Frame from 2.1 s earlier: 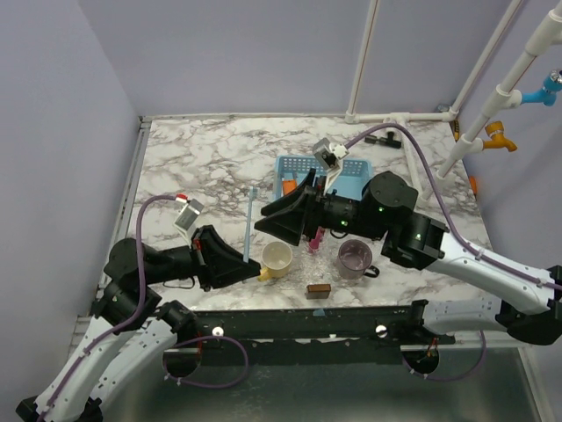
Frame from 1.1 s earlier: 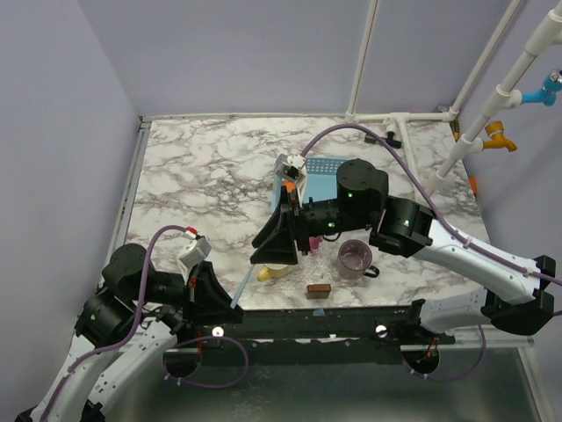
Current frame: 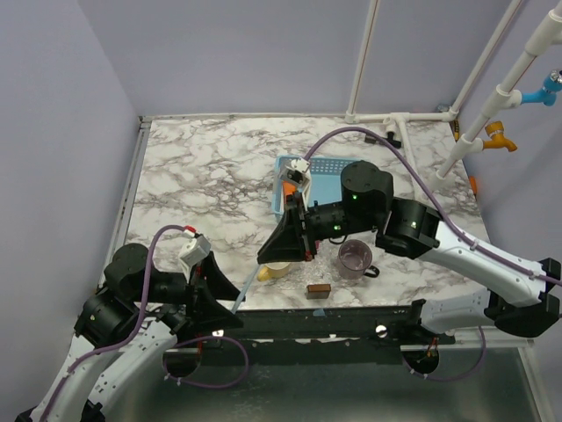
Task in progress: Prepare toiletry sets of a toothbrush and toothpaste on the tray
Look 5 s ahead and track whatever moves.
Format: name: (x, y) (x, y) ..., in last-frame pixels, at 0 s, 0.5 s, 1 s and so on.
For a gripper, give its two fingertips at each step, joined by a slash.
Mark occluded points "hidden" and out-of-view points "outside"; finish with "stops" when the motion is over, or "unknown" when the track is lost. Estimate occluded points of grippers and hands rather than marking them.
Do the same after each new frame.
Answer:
light blue toothbrush: (249, 281) (280, 266) (314, 247) (321, 241) stops
robot's left gripper: (246, 299)/(243, 322) (241, 270)/(250, 296) (235, 257)/(252, 279) stops
robot's right gripper: (258, 257)/(258, 257) (288, 241)/(288, 241) (319, 227)/(319, 227) (325, 229)/(326, 229) (324, 229)/(324, 229) (324, 236)/(324, 236) stops

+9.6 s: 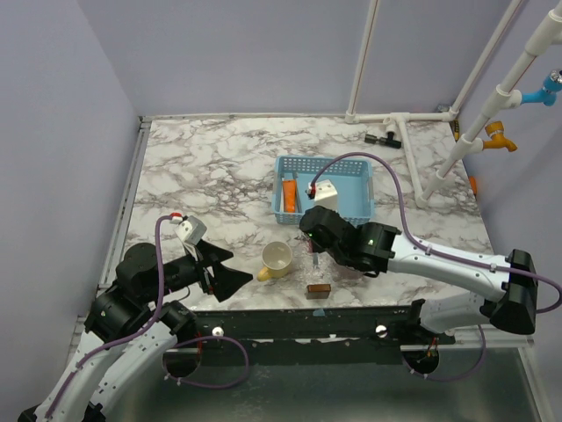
light blue toothbrush: (313, 250) (317, 258) (328, 274) (342, 292) (342, 292) (342, 292) hidden hidden hidden (341, 293) (342, 294)
robot's right gripper: (311, 231)/(314, 230) (309, 232)/(314, 231) (308, 229)/(314, 227) (321, 234)/(330, 232) (336, 276)/(347, 272) (342, 297)/(354, 293) (335, 299)/(349, 296) (337, 297)/(351, 295) (337, 297)/(351, 295) (340, 296)/(347, 295) (344, 295)/(345, 295)

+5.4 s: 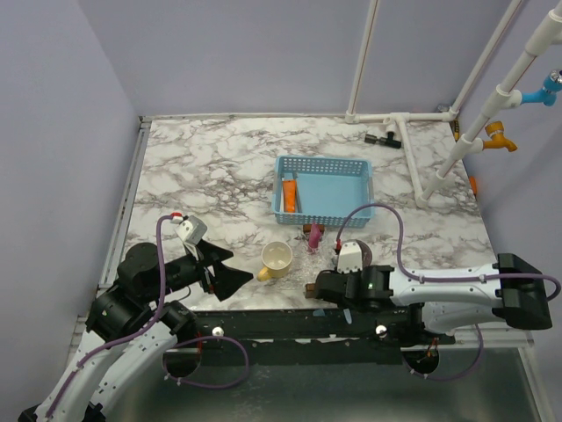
light blue toothbrush: (341, 292) (337, 288) (343, 293) (343, 293) (343, 293) (341, 294) (340, 292) (339, 282) (328, 264) (298, 238) (263, 223)
robot's left gripper: (234, 253)/(252, 274) (234, 253)/(252, 274) (234, 253)/(253, 274) (234, 253)/(253, 274) (234, 253)/(253, 274) (235, 253)/(254, 273) (235, 253)/(254, 273) (235, 253)/(254, 273) (235, 254)/(254, 273) (242, 256)/(257, 276) (257, 258)/(262, 279)
robot's right gripper: (342, 294)/(343, 294) (340, 286)/(341, 286) (342, 286)/(346, 285) (341, 297)/(356, 294) (339, 300)/(353, 298) (340, 299)/(343, 299) (340, 298)/(341, 298) (342, 288)/(343, 288) (332, 270)/(333, 270) (299, 243)/(300, 243) (260, 229)/(261, 229)

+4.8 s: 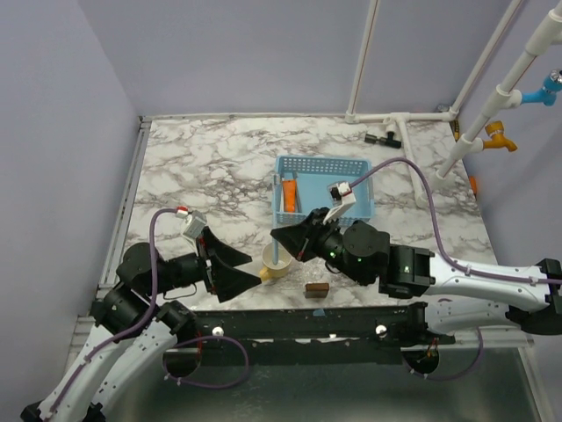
light blue toothbrush: (275, 221) (247, 225) (246, 223) (248, 225) (247, 230) (249, 244) (249, 253) (245, 254) stops
robot's left gripper: (252, 258)/(260, 278) (262, 255)/(261, 277) (263, 261)/(262, 270) (265, 263)/(265, 265) (264, 269)/(264, 269) (258, 287)/(258, 288) (250, 296)/(250, 297) (243, 295)/(243, 295) (239, 297)/(240, 297) stops
robot's right gripper: (274, 229)/(275, 229) (247, 236)/(247, 235) (245, 238)/(245, 237) (249, 241)/(250, 240) (260, 252)/(271, 242) (262, 242)/(278, 229) (257, 233)/(279, 222) (253, 216)/(274, 213) (244, 229)/(258, 227) (245, 232)/(252, 232) (248, 237)/(248, 237)

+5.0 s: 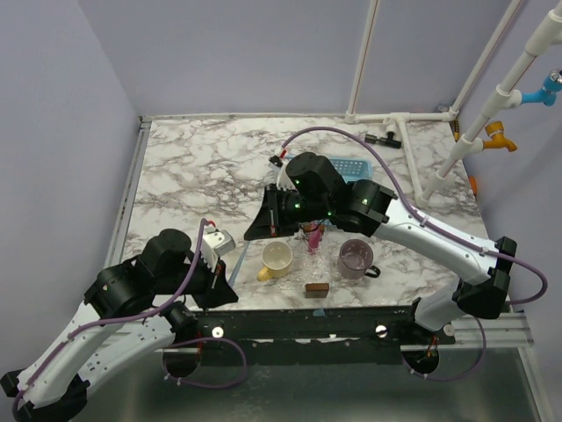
light blue toothbrush: (242, 257) (245, 262) (277, 258) (306, 241) (315, 232) (315, 229) (319, 238) (318, 241) (317, 245) stops
robot's left gripper: (238, 297)/(238, 298) (233, 289)/(242, 302) (232, 269)/(248, 287) (233, 245)/(254, 262) (214, 223)/(241, 236) (205, 227)/(232, 236) stops
robot's right gripper: (248, 237)/(248, 237) (253, 241)/(253, 241) (286, 230)/(287, 229) (316, 230)/(316, 229) (319, 211)/(319, 211) (317, 214)/(317, 214) (318, 230)/(319, 230) (316, 233)/(316, 233) (316, 238)/(317, 237) stops

